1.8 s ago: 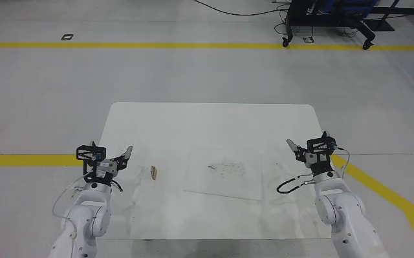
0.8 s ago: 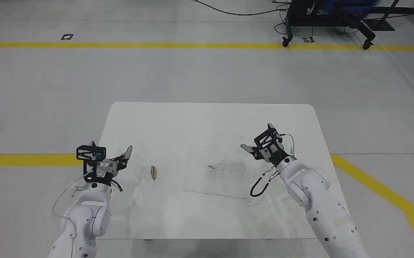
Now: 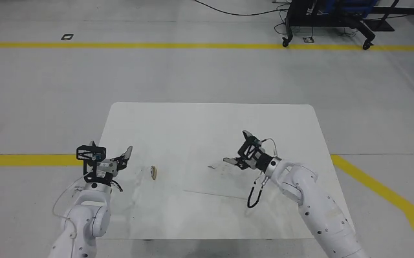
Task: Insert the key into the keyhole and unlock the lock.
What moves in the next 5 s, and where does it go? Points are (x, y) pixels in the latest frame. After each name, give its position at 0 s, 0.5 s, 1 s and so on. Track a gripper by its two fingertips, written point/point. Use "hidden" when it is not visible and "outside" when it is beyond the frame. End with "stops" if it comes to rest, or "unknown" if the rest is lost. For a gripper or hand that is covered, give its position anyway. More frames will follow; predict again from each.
small silver key: (212, 167) (212, 167) (212, 167) hidden hidden hidden (217, 159) (218, 159) (217, 158) (216, 158) (221, 159)
transparent plastic sheet: (225, 172) (225, 172) (225, 172) (225, 172) (227, 170) (230, 166) (231, 165) (230, 166) stops
robot's left gripper: (93, 143)/(135, 148) (93, 143)/(135, 148) (93, 143)/(135, 148) (93, 143)/(135, 148) (93, 143)/(135, 148) (93, 143)/(135, 148) (93, 143)/(135, 148) (129, 126)/(168, 142) (173, 119)/(198, 144) (177, 123)/(200, 148) (158, 115)/(189, 136)
robot's right gripper: (224, 160)/(246, 131) (212, 185)/(216, 156) (209, 178)/(213, 156) (208, 175)/(210, 161) (209, 164)/(209, 164) (209, 162)/(209, 162) (216, 157)/(216, 157) (217, 156)/(217, 156) (216, 158)/(216, 157) (215, 157)/(215, 157) (220, 157)/(220, 157)

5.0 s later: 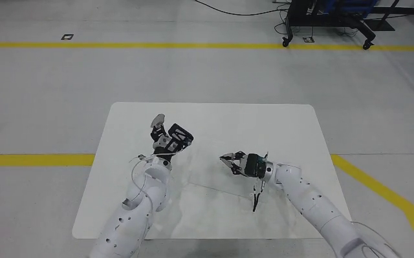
small silver key: (221, 159) (220, 155) (219, 152) (213, 151) (203, 151) (202, 149) (202, 147) (200, 145) stops
robot's left gripper: (158, 115)/(189, 136) (151, 119)/(187, 136) (164, 123)/(176, 143) (170, 127)/(178, 144) (195, 141)/(188, 156) (196, 144)/(195, 149) (198, 147)/(198, 153) (198, 147)/(198, 152) (198, 148)/(198, 149) (196, 146)/(196, 146) (196, 142)/(196, 153)
robot's right gripper: (220, 157)/(220, 157) (217, 158)/(217, 158) (218, 147)/(218, 146) (216, 149)/(216, 148) (201, 143)/(201, 143) (204, 140)/(204, 140) (203, 140)/(203, 139) (200, 139)/(200, 139) stops

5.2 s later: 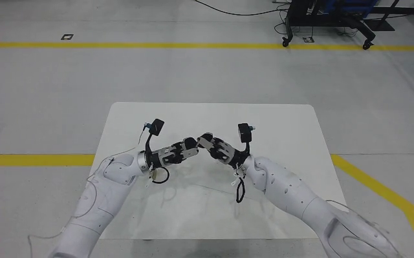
small silver key: (198, 144) (197, 143) (197, 140) (196, 141) (195, 142) (194, 141) (192, 138) (196, 144) (207, 163) (207, 166) (207, 168)
robot's left gripper: (197, 143)/(197, 152) (196, 146)/(196, 146) (194, 142)/(194, 143) (193, 139)/(193, 149) (195, 140)/(194, 148) (194, 143)/(194, 143) (189, 138)/(189, 138) (189, 140)/(189, 140) (206, 164)/(206, 164) (206, 167)/(206, 167) (206, 169)/(206, 169)
robot's right gripper: (198, 138)/(198, 138) (198, 137)/(198, 137) (198, 137)/(198, 137) (198, 138)/(198, 137) (196, 139)/(196, 138) (196, 139)/(196, 139) (196, 146)/(197, 133) (199, 155)/(204, 134) (211, 173)/(213, 147) (207, 172)/(209, 159) (207, 172)/(208, 162)

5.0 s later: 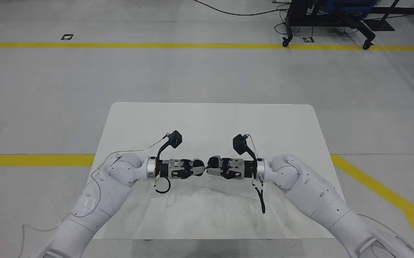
small silver key: (207, 168) (208, 168) (215, 162) (227, 155) stops
robot's left gripper: (206, 169)/(206, 169) (206, 170)/(206, 170) (200, 159)/(202, 174) (203, 153)/(209, 175) (149, 152)/(179, 177) (133, 172)/(165, 187) (144, 167)/(162, 176) (151, 171)/(163, 177) (154, 172)/(159, 174) (155, 172)/(156, 172) (151, 170)/(161, 175)
robot's right gripper: (207, 172)/(208, 162) (207, 168)/(207, 167) (218, 160)/(218, 160) (228, 155)/(228, 155) stops

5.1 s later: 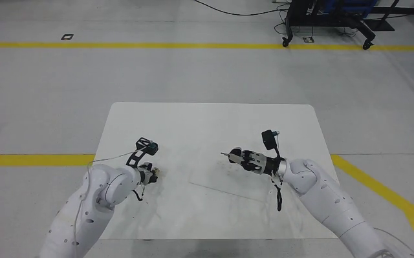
small silver key: (227, 155) (227, 155) (227, 155) (225, 154) (220, 152) (214, 149) (207, 150) (204, 154) (208, 157) (214, 156) (222, 148)
brass padlock: (155, 172) (158, 172) (163, 150) (167, 145) (176, 148) (181, 141) (188, 134) (199, 135) (210, 132) stops
robot's left gripper: (152, 170)/(161, 174) (156, 171)/(157, 171) (162, 149)/(162, 149) (165, 135)/(165, 135) (179, 138)/(179, 138) (185, 135)/(185, 135) (188, 127)/(188, 126) (204, 133)/(204, 132) (211, 128)/(211, 128) stops
robot's right gripper: (228, 155)/(228, 155) (228, 155)/(228, 155) (228, 155)/(228, 155) (228, 155)/(228, 155) (220, 148)/(220, 148) (214, 148)/(214, 148) (211, 147)/(211, 147) (208, 149)/(208, 149) (208, 157)/(208, 157) (215, 157)/(215, 157) (223, 149)/(223, 150)

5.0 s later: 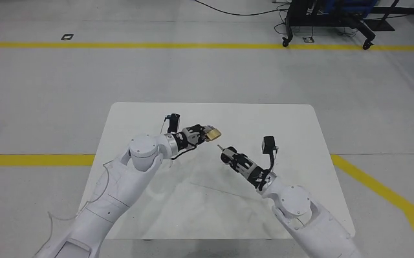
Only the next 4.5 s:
small silver key: (222, 148) (221, 145) (219, 144) (219, 144) (219, 143) (218, 142) (217, 141) (215, 139) (215, 142) (215, 146)
brass padlock: (212, 133) (211, 134) (211, 135) (211, 135) (210, 134) (210, 134) (211, 135) (210, 134) (210, 137) (212, 143)
robot's left gripper: (213, 128)/(213, 128) (212, 130)/(212, 129) (213, 130)/(213, 130) (214, 131)/(214, 131) (212, 130)/(213, 130) (212, 130)/(212, 130) (213, 131)/(213, 131) (211, 129)/(211, 129) (208, 135)/(208, 135) (216, 140)/(216, 140)
robot's right gripper: (223, 149)/(223, 150) (221, 146)/(222, 146) (220, 145)/(221, 145) (223, 143)/(223, 143) (223, 141)/(223, 142) (220, 141)/(220, 141) (217, 141)/(217, 141) (221, 132)/(223, 146) (229, 127)/(227, 147) (240, 128)/(224, 146)

